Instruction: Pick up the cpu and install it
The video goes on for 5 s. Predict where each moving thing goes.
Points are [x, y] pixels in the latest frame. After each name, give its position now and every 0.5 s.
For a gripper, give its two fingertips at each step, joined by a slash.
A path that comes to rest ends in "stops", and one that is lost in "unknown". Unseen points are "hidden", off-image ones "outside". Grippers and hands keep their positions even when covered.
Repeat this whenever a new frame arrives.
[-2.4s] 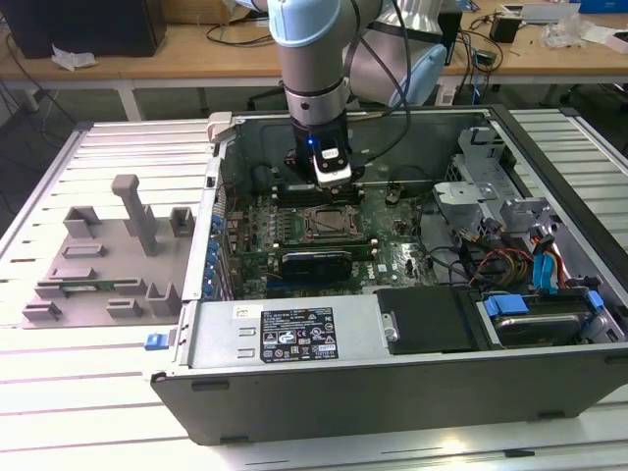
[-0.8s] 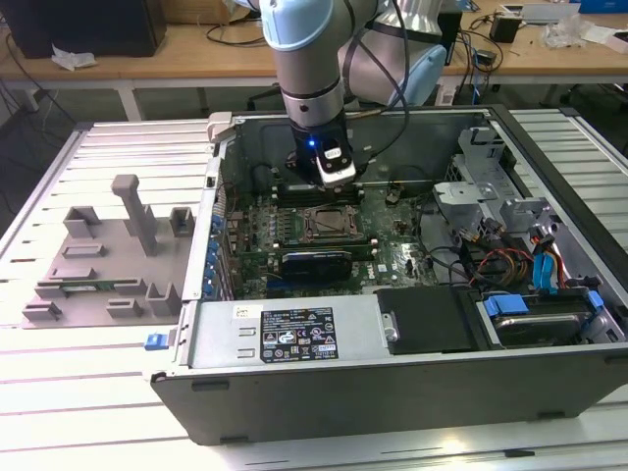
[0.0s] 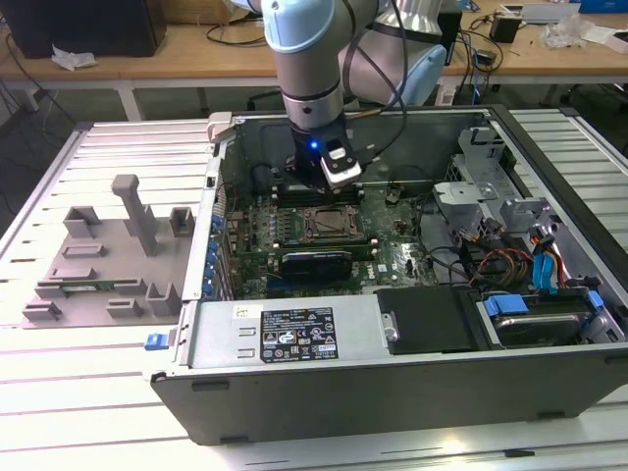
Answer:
gripper: [332, 202]/[332, 202] [331, 203]/[331, 203] [331, 205]/[331, 205] [332, 206]/[332, 206] [335, 206]/[334, 206] [335, 204]/[335, 204] [335, 202]/[335, 202] [335, 203]/[335, 204] [333, 214]/[333, 214] [331, 221]/[331, 221] [333, 221]/[332, 221]

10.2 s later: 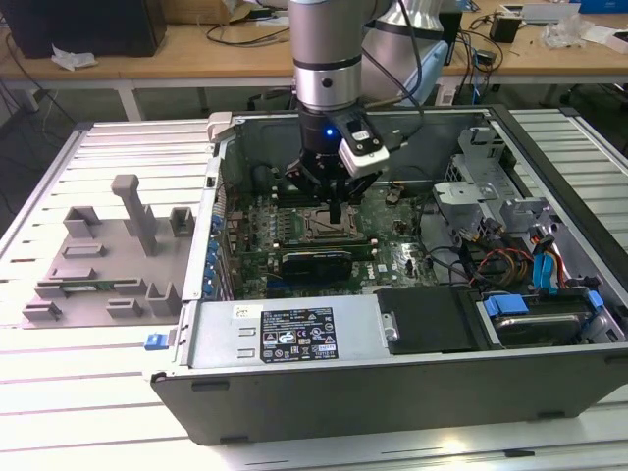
gripper: [336, 222]/[336, 222] [337, 229]/[336, 229] [335, 228]/[334, 228] [333, 230]/[333, 230] [333, 231]/[332, 231] [330, 232]/[330, 233] [330, 233]/[330, 233] [330, 234]/[329, 234] stops

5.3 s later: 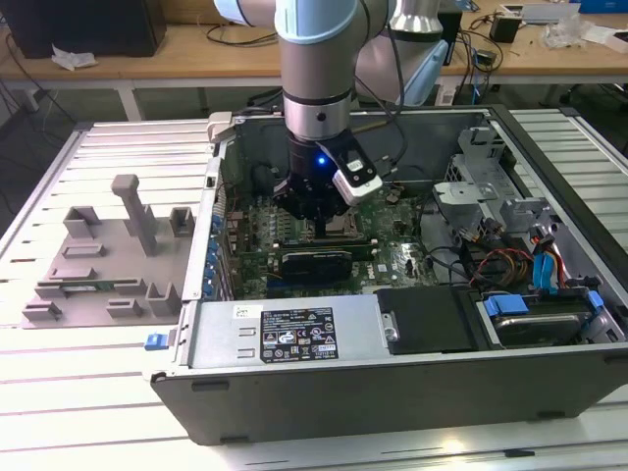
gripper: [321, 237]/[321, 237] [319, 236]/[319, 236] [319, 236]/[318, 236] [315, 237]/[315, 237] [312, 239]/[311, 239] stops

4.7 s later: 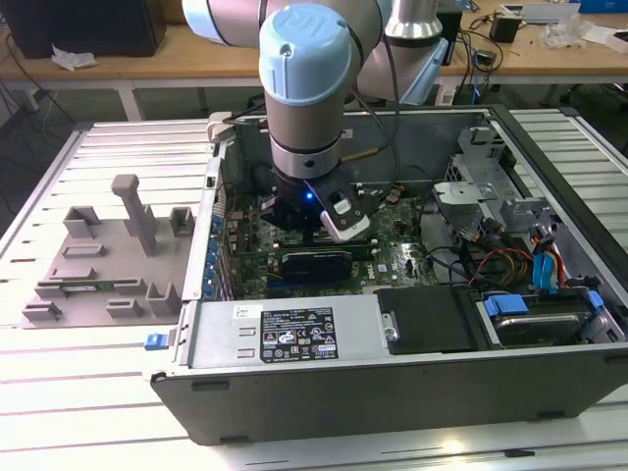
gripper: [309, 240]/[309, 240] [309, 240]/[309, 240] [309, 240]/[309, 240] [308, 240]/[307, 240] [305, 239]/[305, 239] [304, 239]/[303, 239] [304, 239]/[303, 239] [304, 234]/[303, 234] [304, 231]/[304, 231] [309, 233]/[308, 233] [318, 231]/[318, 231]

